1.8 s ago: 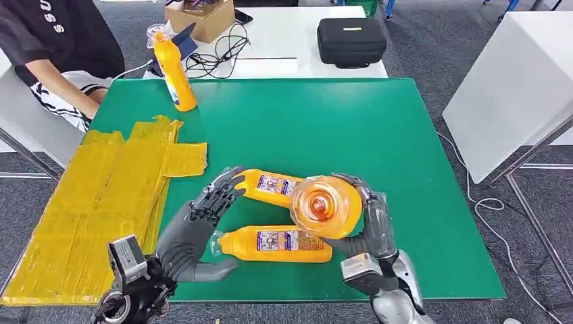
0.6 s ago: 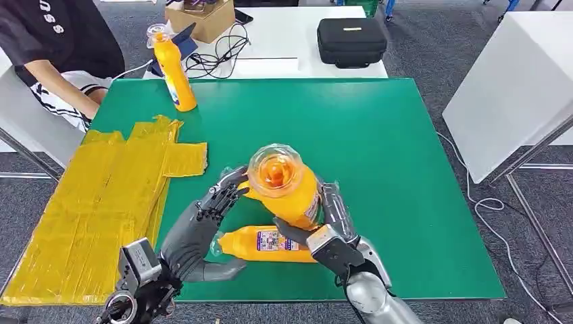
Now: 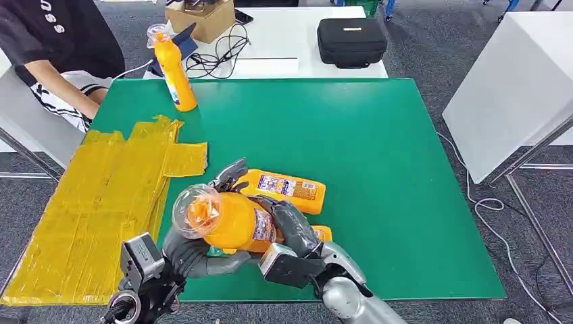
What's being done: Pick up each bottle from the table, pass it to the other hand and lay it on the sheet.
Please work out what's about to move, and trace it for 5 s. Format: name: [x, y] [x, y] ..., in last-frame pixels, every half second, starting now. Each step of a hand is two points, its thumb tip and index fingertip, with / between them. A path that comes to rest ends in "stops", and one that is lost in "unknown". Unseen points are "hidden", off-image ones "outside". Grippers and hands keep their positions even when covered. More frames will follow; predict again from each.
orange juice bottle: [234, 222] [225, 231] [224, 231] [223, 231] [218, 224] [189, 214] [157, 205] [125, 195] [132, 187] [149, 180] [133, 183]
left robot hand: [249, 255]/[244, 160] [238, 254]/[230, 164] [236, 253]/[229, 182] [234, 250]/[227, 195] [226, 243]/[221, 191] [209, 231]/[199, 185] [181, 220]/[183, 181] [153, 210]/[166, 177] [162, 200]/[175, 171] [179, 192]/[191, 165] [166, 188]/[175, 161]
right robot hand: [261, 248]/[249, 197] [246, 258]/[235, 208] [244, 258]/[235, 207] [241, 258]/[238, 200] [243, 250]/[260, 166] [269, 235]/[303, 151] [295, 249]/[340, 165] [322, 263]/[378, 178] [325, 271]/[379, 185] [322, 278]/[371, 191] [321, 276]/[369, 190]
human hand on the left: [110, 111]/[107, 125] [110, 111]/[107, 125] [108, 100]/[101, 120] [106, 92]/[96, 117] stops
human hand on the right: outside outside outside outside [149, 35]/[167, 25] [152, 44]/[174, 33] [154, 41]/[173, 30] [155, 38]/[172, 26] [156, 32]/[171, 23] [157, 24]/[170, 21] [168, 27]/[180, 22]

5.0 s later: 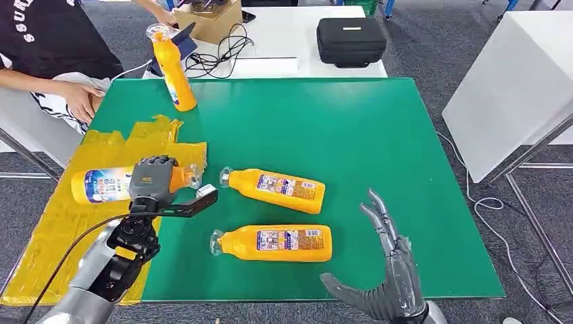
orange juice bottle: [133, 183] [137, 182] [135, 160] [136, 162] [137, 121] [138, 80] [141, 64] stops
cardboard box: [208, 19] [220, 22] stops
left robot hand: [166, 188]/[175, 161] [168, 192]/[173, 157] [192, 201]/[193, 162] [219, 208]/[203, 149] [208, 227]/[197, 153] [196, 246]/[190, 157] [198, 255]/[193, 158] [209, 258]/[206, 161] [218, 260]/[218, 163] [222, 259]/[225, 164] [225, 256]/[228, 164]
right robot hand: [321, 276]/[369, 190] [321, 274]/[369, 188] [322, 273]/[369, 189] [327, 268]/[346, 209] [329, 259]/[337, 201] [331, 250]/[329, 193] [318, 250]/[308, 197] [305, 255]/[291, 206] [300, 257]/[285, 212] stops
human hand on the left: [105, 93]/[94, 117] [104, 93]/[93, 117] outside [108, 111]/[100, 129] [120, 96]/[123, 115] [132, 81]/[146, 101] [118, 84]/[122, 106] [96, 91]/[86, 112] stops
human hand on the right: [168, 27]/[180, 22] [176, 30]/[190, 24] [184, 13]/[195, 9] stops

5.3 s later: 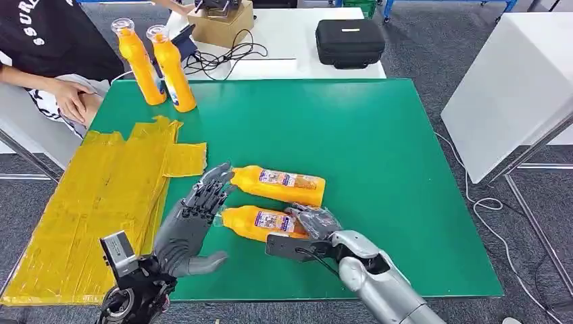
orange juice bottle: [271, 226] [271, 226] [271, 226] [271, 226] [271, 224] [270, 222] [270, 222] [280, 190] [281, 181] [275, 188] [270, 195]
left robot hand: [227, 255]/[229, 165] [228, 254]/[230, 163] [228, 254]/[230, 162] [228, 253]/[231, 161] [229, 252]/[230, 161] [230, 251]/[229, 160] [229, 255]/[230, 162] [223, 261]/[220, 166] [221, 261]/[215, 169] [220, 256]/[213, 172] [219, 252]/[212, 176]
right robot hand: [297, 248]/[286, 209] [298, 248]/[286, 210] [298, 249]/[286, 210] [298, 248]/[286, 210] [297, 246]/[286, 209] [296, 244]/[286, 209] [296, 244]/[286, 209] [297, 228]/[303, 183] [297, 225]/[309, 175] [297, 231]/[307, 178] [296, 237]/[305, 181]

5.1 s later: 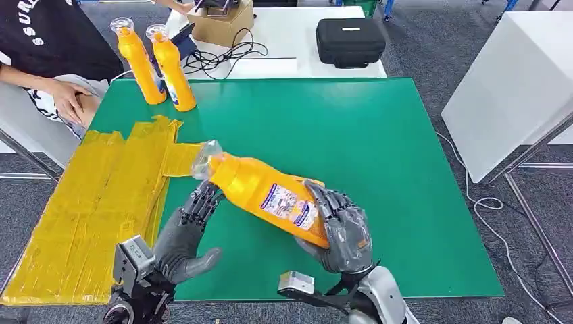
orange juice bottle: [269, 196] [249, 220] [243, 229] [244, 228] [245, 227] [244, 230] [247, 226] [266, 195] [263, 180] [230, 186] [197, 194]
left robot hand: [219, 251]/[211, 176] [212, 242]/[218, 174] [213, 236]/[222, 176] [220, 232]/[225, 181] [227, 228]/[227, 185] [226, 232]/[224, 190] [223, 239]/[221, 191] [222, 249]/[221, 178] [223, 244]/[219, 172] [222, 231]/[221, 162] [220, 218]/[224, 156]
right robot hand: [296, 238]/[304, 182] [285, 253]/[280, 198] [280, 259]/[271, 203] [279, 258]/[272, 201] [279, 256]/[274, 200] [280, 258]/[276, 200] [282, 255]/[282, 197] [287, 232]/[303, 178] [279, 220]/[299, 164] [254, 225]/[265, 166] [231, 231]/[233, 170]

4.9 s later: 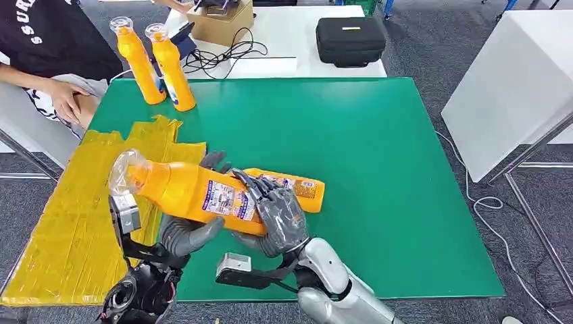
orange juice bottle: [198, 194] [193, 192] [188, 193] [184, 193] [179, 190] [175, 187] [159, 186] [151, 188] [161, 189] [158, 182] [122, 161]
left robot hand: [221, 220]/[224, 154] [217, 209]/[224, 162] [212, 208]/[220, 167] [205, 208]/[214, 168] [195, 206]/[207, 168] [185, 204]/[200, 169] [168, 199]/[180, 168] [156, 198]/[164, 167] [167, 201]/[169, 166] [185, 205]/[183, 165] [209, 226]/[210, 167]
right robot hand: [232, 232]/[234, 170] [229, 229]/[230, 167] [231, 231]/[242, 165] [261, 235]/[287, 169] [306, 238]/[349, 177] [351, 241]/[411, 185] [355, 244]/[414, 188] [349, 246]/[402, 188] [344, 246]/[392, 188] [344, 241]/[384, 185] [353, 227]/[376, 168]
human hand on the left: [90, 93]/[81, 114] [90, 93]/[81, 114] [90, 93]/[81, 114] [108, 81]/[104, 95] [136, 60]/[140, 64] [164, 40]/[177, 32] [170, 35]/[186, 25] [166, 31]/[181, 22] [144, 36]/[155, 26] [112, 58]/[112, 50] [108, 105]/[91, 105]

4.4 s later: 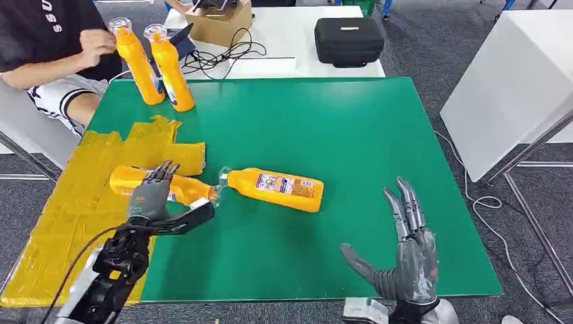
orange juice bottle: [165, 186] [129, 166] [93, 145] [101, 122] [108, 100] [115, 81] stops
left robot hand: [180, 201]/[178, 165] [204, 222]/[205, 166] [228, 243]/[231, 168] [233, 245]/[237, 171] [239, 248]/[243, 174] [243, 250]/[249, 176] [242, 251]/[250, 173] [243, 251]/[250, 169] [243, 251]/[249, 169] [243, 260]/[248, 177] [243, 260]/[248, 177]
right robot hand: [342, 244]/[385, 189] [351, 230]/[378, 171] [360, 215]/[371, 154] [338, 210]/[345, 154] [317, 206]/[320, 153] [303, 200]/[303, 149] [309, 202]/[315, 152] [303, 205]/[298, 165] [303, 207]/[298, 167] [306, 210]/[310, 174] [306, 210]/[310, 174]
human hand on the left: [113, 49]/[116, 38] [109, 95]/[95, 94] [105, 141]/[73, 149] [119, 106]/[104, 106] [134, 70]/[135, 64] [146, 44]/[159, 32] [135, 53]/[149, 40] [125, 68]/[139, 59] [124, 69]/[135, 64] stops

